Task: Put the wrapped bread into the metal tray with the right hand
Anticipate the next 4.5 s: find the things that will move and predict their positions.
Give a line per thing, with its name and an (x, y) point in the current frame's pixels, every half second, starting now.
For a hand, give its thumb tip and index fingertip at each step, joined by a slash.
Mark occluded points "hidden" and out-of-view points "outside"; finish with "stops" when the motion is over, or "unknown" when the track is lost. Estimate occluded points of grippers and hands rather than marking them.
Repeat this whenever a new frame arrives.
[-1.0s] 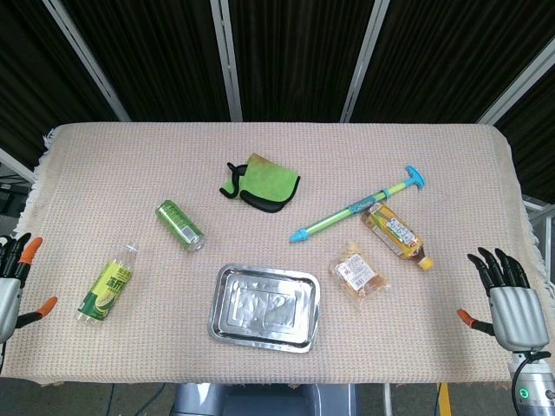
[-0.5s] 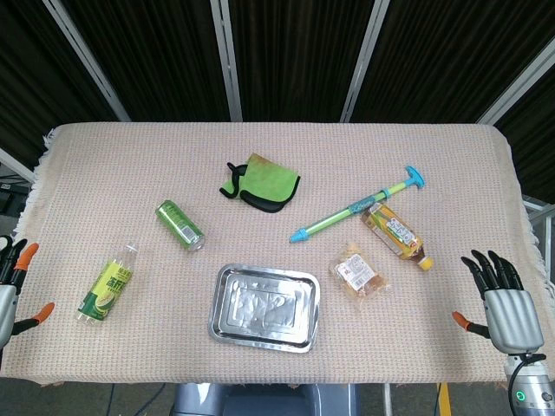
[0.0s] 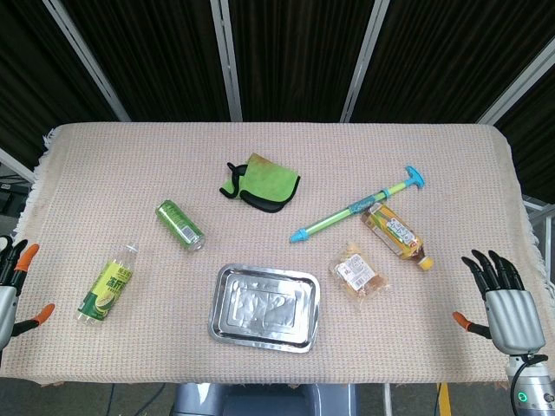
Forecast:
wrapped bread: (358, 275) (358, 275) (358, 275) (358, 275) (358, 275) (358, 277) (342, 285) (302, 297) (271, 305) (263, 306)
right robot hand: (454, 313)/(462, 257) (439, 310)/(443, 255) (393, 310)/(377, 255) (365, 309)/(340, 257) (358, 304)/(334, 257) (356, 303)/(335, 264) (339, 306)/(323, 276) (302, 317)/(283, 287) (276, 321)/(248, 286) (277, 315)/(237, 270)

